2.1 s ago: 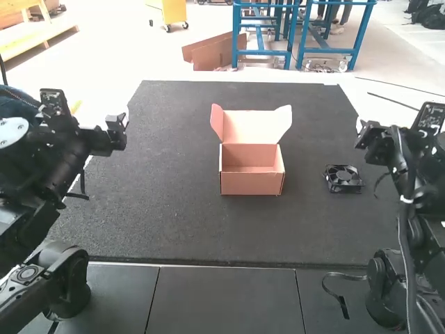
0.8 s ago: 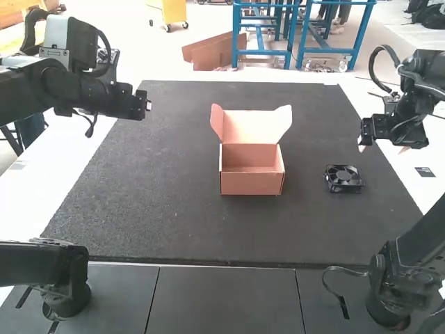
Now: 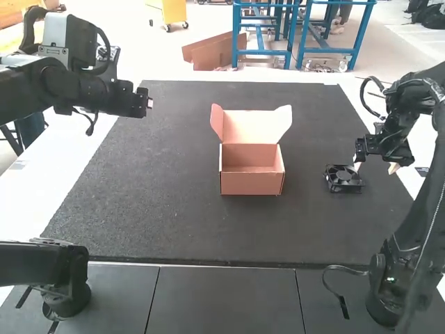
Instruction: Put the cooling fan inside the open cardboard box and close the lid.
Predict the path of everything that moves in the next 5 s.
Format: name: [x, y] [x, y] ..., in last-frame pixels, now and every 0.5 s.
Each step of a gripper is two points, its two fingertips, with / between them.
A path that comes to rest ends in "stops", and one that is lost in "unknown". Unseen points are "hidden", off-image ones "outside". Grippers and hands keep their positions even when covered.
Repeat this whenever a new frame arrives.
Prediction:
black cooling fan: [343, 178] [343, 178] [343, 178] [346, 182] [321, 119] [249, 109] [245, 134] [247, 159] [249, 173] stops
robot's left gripper: [116, 99]/[152, 100] [116, 100]/[152, 101] [116, 93]/[153, 93] [115, 93]/[152, 93] [117, 94]/[153, 94] [118, 99]/[154, 99] [118, 99]/[154, 99] [118, 100]/[154, 99] [118, 96]/[154, 95] [138, 106]/[170, 104] [156, 108]/[185, 107]
robot's right gripper: [358, 167]/[388, 169] [356, 173]/[385, 175] [359, 182]/[378, 184] [363, 182]/[363, 182] [339, 117]/[339, 117] [269, 111]/[269, 111] [261, 136]/[261, 136] [264, 161]/[264, 161] [243, 143]/[268, 154] [265, 100]/[292, 104] [284, 104]/[311, 101]

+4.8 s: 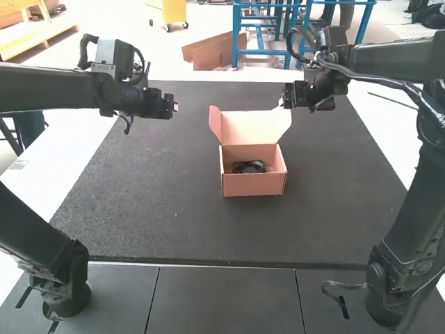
robot's left gripper: [148, 106]/[178, 105] [165, 107]/[193, 106] [184, 110]/[211, 109] [201, 110]/[227, 111] [201, 111]/[228, 112] [201, 111]/[228, 113] [201, 112]/[228, 113] [201, 113]/[228, 114] [202, 107]/[229, 108] stops
robot's right gripper: [282, 107]/[309, 105] [278, 107]/[304, 105] [278, 99]/[303, 99] [278, 102]/[295, 104] [281, 102]/[288, 103] [282, 104]/[286, 105] [283, 110]/[286, 110] [283, 109]/[285, 109] [283, 105]/[286, 105] [285, 107]/[285, 107] [286, 111]/[286, 111]

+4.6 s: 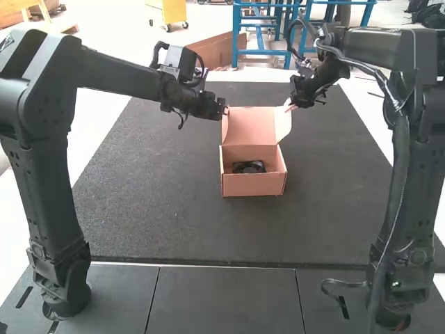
cardboard box with hinged lid: [254, 150] [252, 150] [251, 149] [250, 150] [250, 153] [251, 157] [252, 159] [252, 160] [251, 163] [251, 166] [251, 168]
robot's left gripper: [202, 108]/[229, 109] [201, 109]/[228, 110] [200, 113]/[227, 114] [199, 121]/[226, 123] [200, 127]/[227, 130] [186, 131]/[214, 137] [172, 102]/[201, 108] [192, 76]/[220, 82] [217, 100]/[245, 106] [211, 133]/[237, 142] [216, 154]/[241, 167]
robot's right gripper: [285, 109]/[285, 109] [286, 112]/[286, 112] [280, 123]/[280, 123] [277, 136]/[277, 136] [277, 152]/[277, 152] [276, 156]/[276, 156] [275, 159]/[292, 156] [274, 135]/[300, 131] [296, 96]/[326, 95] [310, 84]/[340, 89] [311, 90]/[341, 96]

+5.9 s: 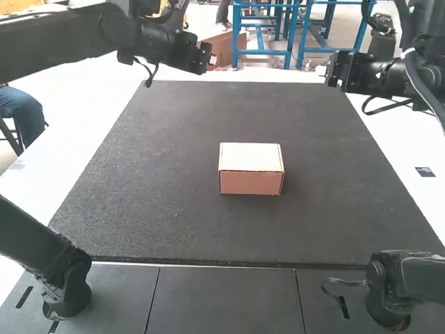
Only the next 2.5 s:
robot's left gripper: [181, 49]/[216, 55] [124, 58]/[164, 60] [104, 109]/[143, 110] [106, 136]/[143, 137] [91, 149]/[127, 144] [101, 152]/[137, 152]
robot's right gripper: [317, 75]/[350, 77] [328, 105]/[365, 100] [341, 127]/[380, 124] [341, 140]/[381, 137] [337, 157]/[374, 155] [339, 162]/[377, 161]

